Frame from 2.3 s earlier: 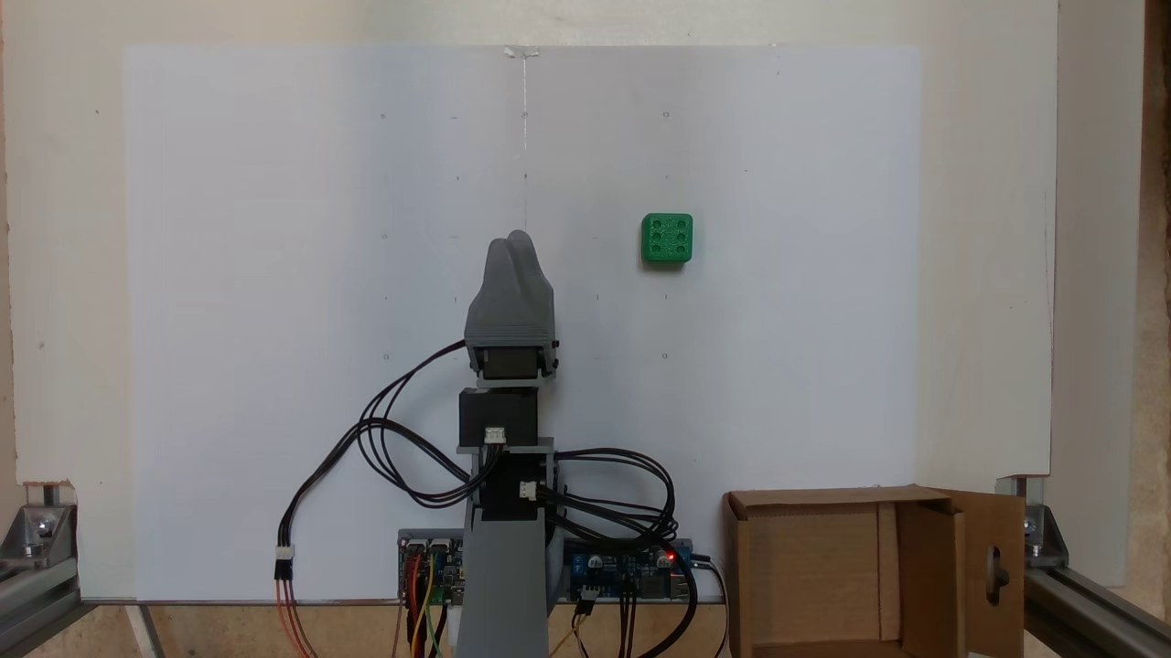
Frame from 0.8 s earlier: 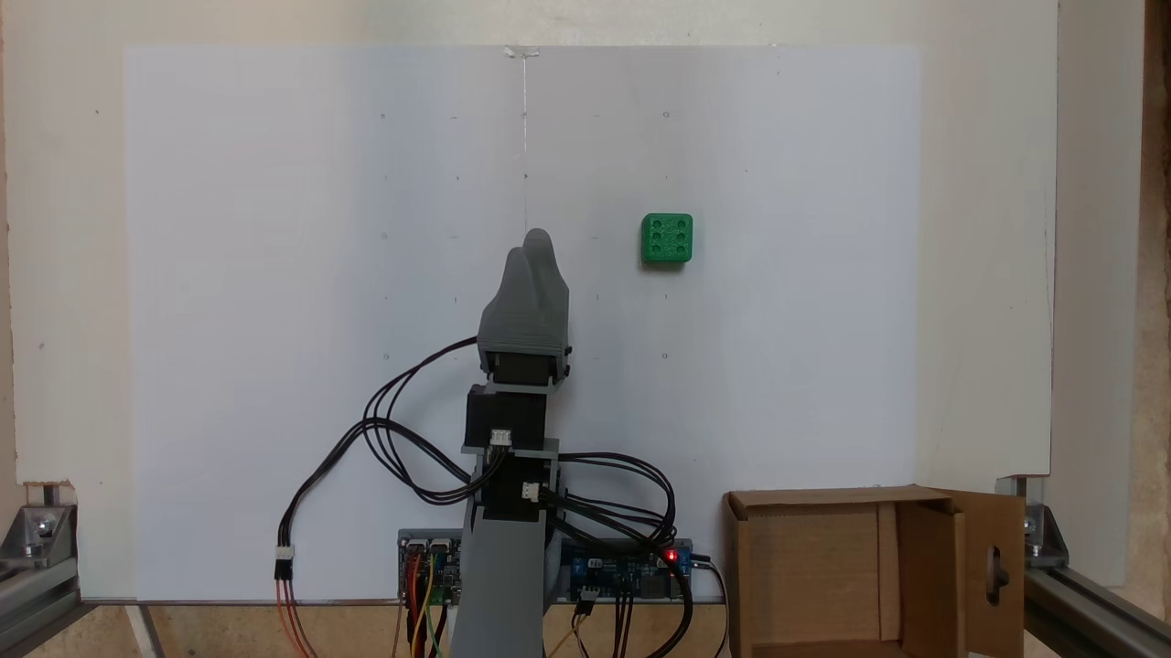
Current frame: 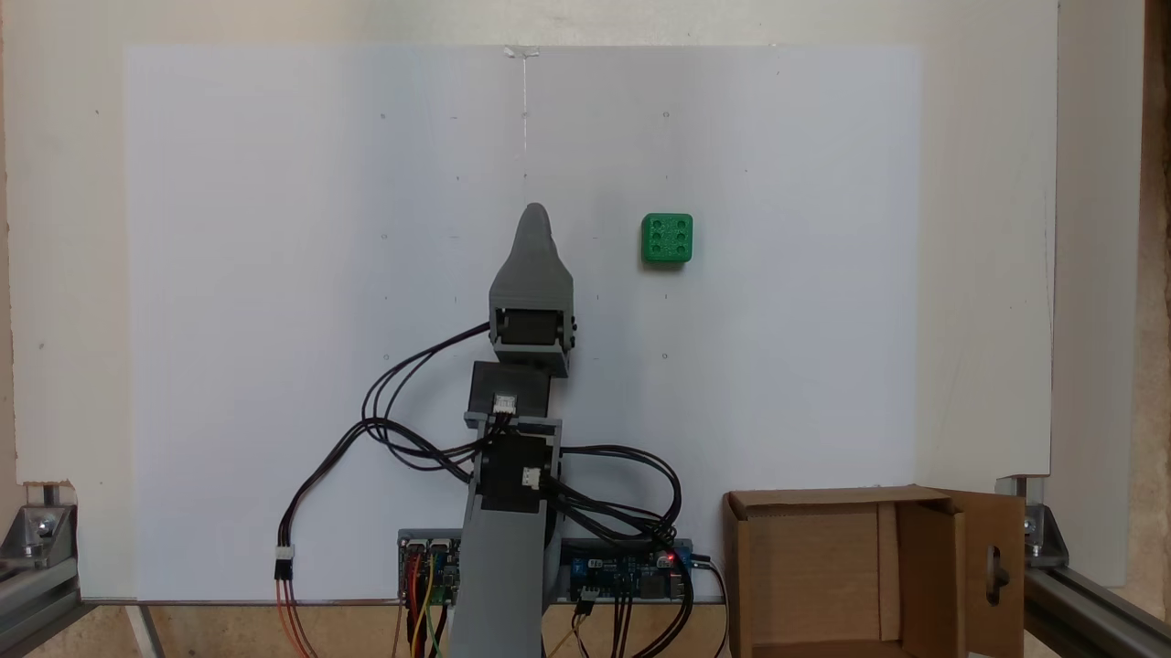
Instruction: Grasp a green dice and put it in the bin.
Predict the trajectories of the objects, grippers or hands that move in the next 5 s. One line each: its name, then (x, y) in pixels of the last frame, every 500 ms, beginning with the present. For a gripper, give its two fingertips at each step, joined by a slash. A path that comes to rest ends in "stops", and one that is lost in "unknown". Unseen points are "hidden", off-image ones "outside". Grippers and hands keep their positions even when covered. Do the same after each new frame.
gripper: (529, 196)/(537, 223) (560, 187)/(555, 246) (619, 279)/(589, 352) (636, 211)/(620, 294) (677, 189)/(667, 273) (684, 193)/(673, 272) (681, 181)/(672, 259) (686, 172)/(677, 247) (682, 173)/(673, 244) (684, 168)/(676, 239) (687, 158)/(679, 229)

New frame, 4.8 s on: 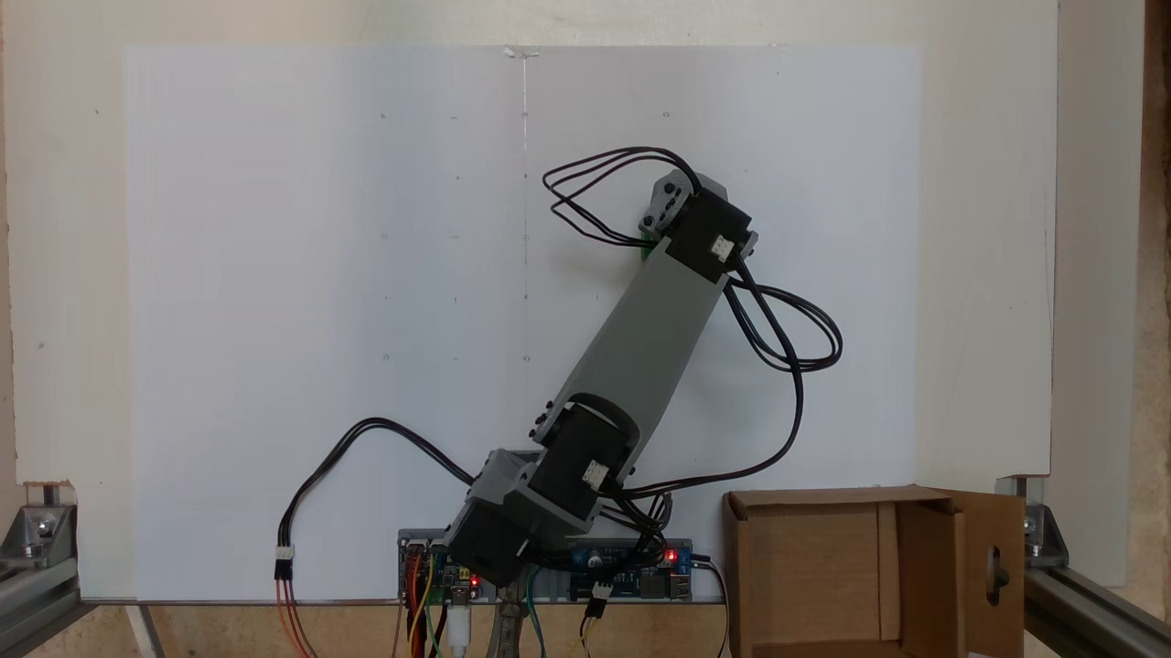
green dice: (666, 238) hidden hidden hidden hidden hidden hidden (867, 557) (837, 582) (791, 601) (781, 605)
gripper: (688, 160)/(680, 231) (677, 166)/(670, 236) (678, 161)/(672, 229) (673, 186)/(668, 236) (671, 201)/(668, 235) (719, 205)/(701, 243) (921, 431)/(871, 435) (946, 585)/(902, 571) (962, 596)/(885, 578) (1039, 417)/(929, 422) (674, 39)/(636, 127)

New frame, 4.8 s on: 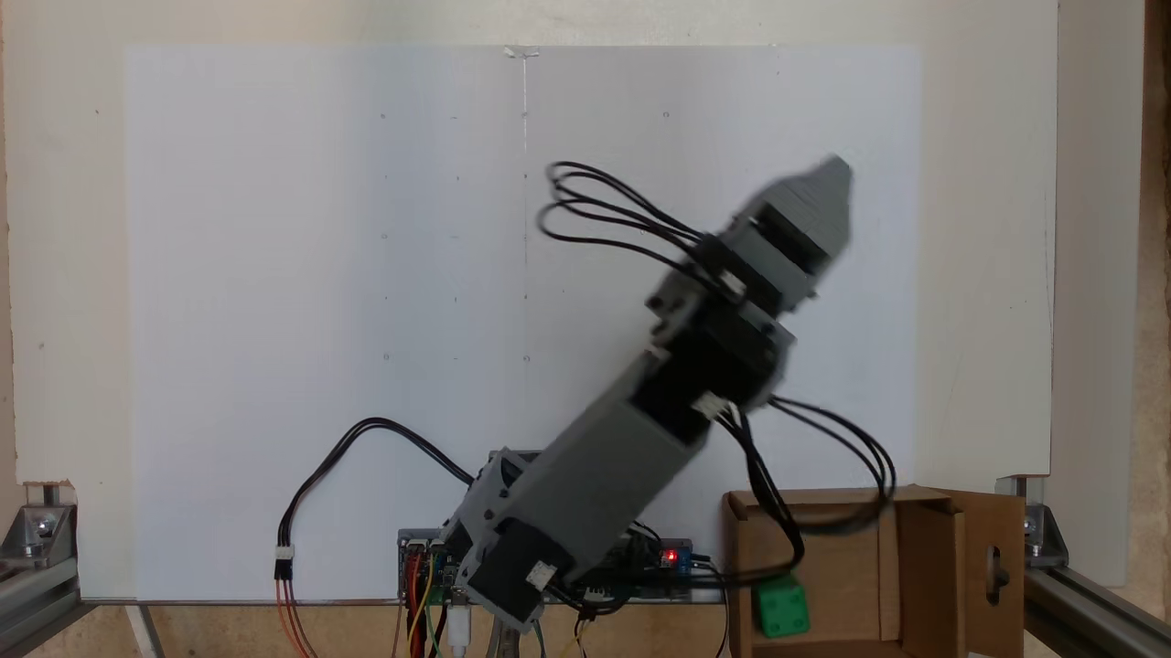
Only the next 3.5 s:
gripper: (847, 121)/(774, 190) (560, 60)/(548, 141) (504, 116)/(504, 171) (516, 173)/(515, 193) (510, 206)/(510, 208) (510, 262)/(510, 246) (507, 274)/(506, 252) (504, 274)/(503, 252)

